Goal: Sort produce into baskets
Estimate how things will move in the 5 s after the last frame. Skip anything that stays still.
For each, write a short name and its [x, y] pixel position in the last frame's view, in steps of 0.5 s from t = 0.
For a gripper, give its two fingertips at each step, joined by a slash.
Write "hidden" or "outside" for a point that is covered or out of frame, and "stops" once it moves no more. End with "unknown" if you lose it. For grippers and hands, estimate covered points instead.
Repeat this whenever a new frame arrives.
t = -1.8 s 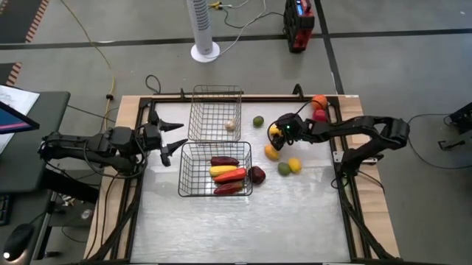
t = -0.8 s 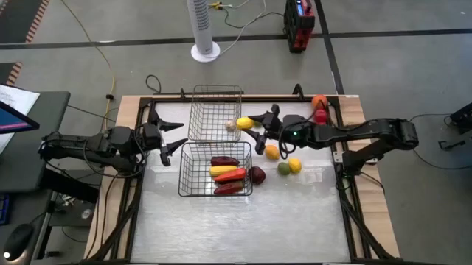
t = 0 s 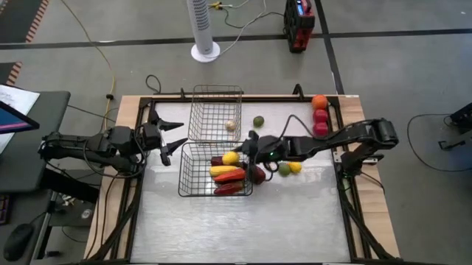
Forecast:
yellow lemon: [231, 158] [229, 149] [228, 140] [226, 130] [205, 130] [209, 136] [209, 135] [208, 135] [211, 135] stops
robot's right gripper: [230, 162]/[232, 150] [222, 169]/[224, 156] [222, 156]/[225, 143] [223, 128]/[229, 113] [225, 116]/[230, 99] [216, 114]/[221, 98] [223, 116]/[225, 102] [227, 130]/[227, 116] [230, 133]/[229, 120] [232, 132]/[231, 120] [233, 128]/[232, 120]

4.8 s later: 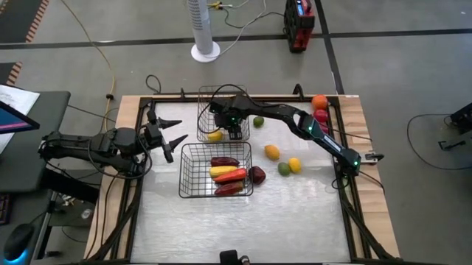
orange-yellow mango: [272, 152] [272, 152] [272, 152] [272, 152] [272, 152] [272, 152] hidden hidden hidden [255, 129] [238, 130]
robot's right gripper: [233, 128]/[232, 120] [233, 127]/[232, 119] [225, 127]/[224, 117] [221, 170]/[220, 158] [237, 166]/[237, 149] [251, 147]/[254, 130] [270, 156]/[278, 143] [268, 155]/[276, 143] [269, 157]/[275, 147] [261, 142]/[267, 132] [225, 120]/[232, 109]

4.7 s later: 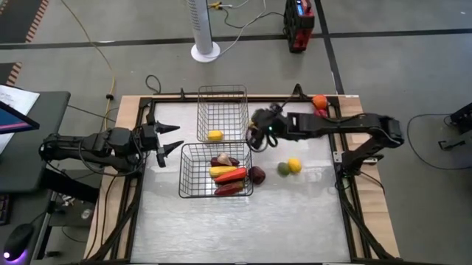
orange-yellow mango: [255, 129] [227, 130] [215, 113] [222, 108] [219, 108] [213, 110] [218, 109] stops
yellow lemon: [294, 165] [294, 165] [294, 165] hidden [294, 165] [293, 165] [276, 147] [247, 123] [232, 118] [234, 107] [234, 108]
robot's right gripper: [247, 128]/[254, 117] [223, 122]/[230, 109] [242, 138]/[249, 123] [275, 164]/[284, 152] [290, 168]/[301, 159] [290, 169]/[300, 161] [277, 154]/[285, 146] [243, 122]/[250, 112] [227, 135]/[234, 123] [252, 136]/[261, 124] [270, 164]/[279, 153]

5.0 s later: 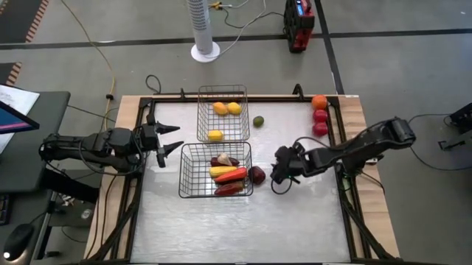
green lime: hidden hidden hidden hidden hidden hidden hidden hidden hidden [232, 135] [224, 123]
robot's right gripper: [270, 164]/[279, 153] [277, 170]/[286, 160] [274, 165]/[280, 158] [281, 171]/[287, 162] [291, 180]/[301, 168] [290, 181]/[300, 171] [286, 177]/[293, 168] [267, 160]/[273, 150] [231, 131]/[236, 120] [232, 128]/[238, 116] [255, 119]/[262, 110]

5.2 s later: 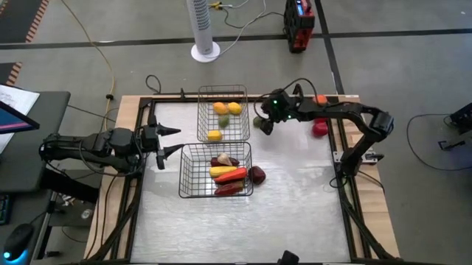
green lime: [258, 121] [258, 123] [259, 127] [261, 131] [261, 134] [263, 136] [268, 136] [271, 133] [246, 115] hidden [237, 130]
robot's right gripper: [257, 123]/[262, 113] [250, 127]/[253, 117] [250, 127]/[253, 116] [254, 132]/[257, 122] [257, 141]/[261, 131] [260, 143]/[265, 132] [260, 143]/[264, 133] [263, 135]/[267, 126] [235, 117]/[240, 106] [213, 123]/[218, 110] [243, 141]/[250, 126]

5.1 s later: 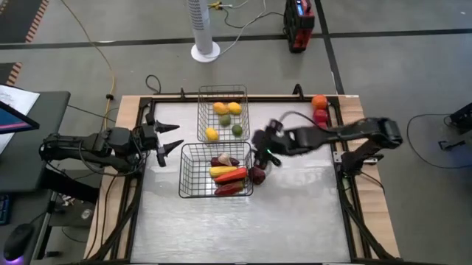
green lime: [237, 130] [237, 130] [237, 130] [237, 130] [237, 130] [237, 130] [237, 130] hidden hidden [236, 119] [236, 119]
dark red apple: [257, 175] [257, 175] [257, 175] [257, 175] [259, 177] [264, 172] [257, 145] [238, 135] [225, 134] stops
robot's right gripper: [251, 148]/[258, 134] [265, 177]/[272, 162] [261, 185]/[266, 167] [253, 186]/[256, 167] [254, 186]/[258, 168] [260, 180]/[263, 164] [253, 153]/[259, 136] [229, 126]/[238, 111] [230, 121]/[239, 104] [288, 120]/[303, 110] [311, 129]/[326, 121]

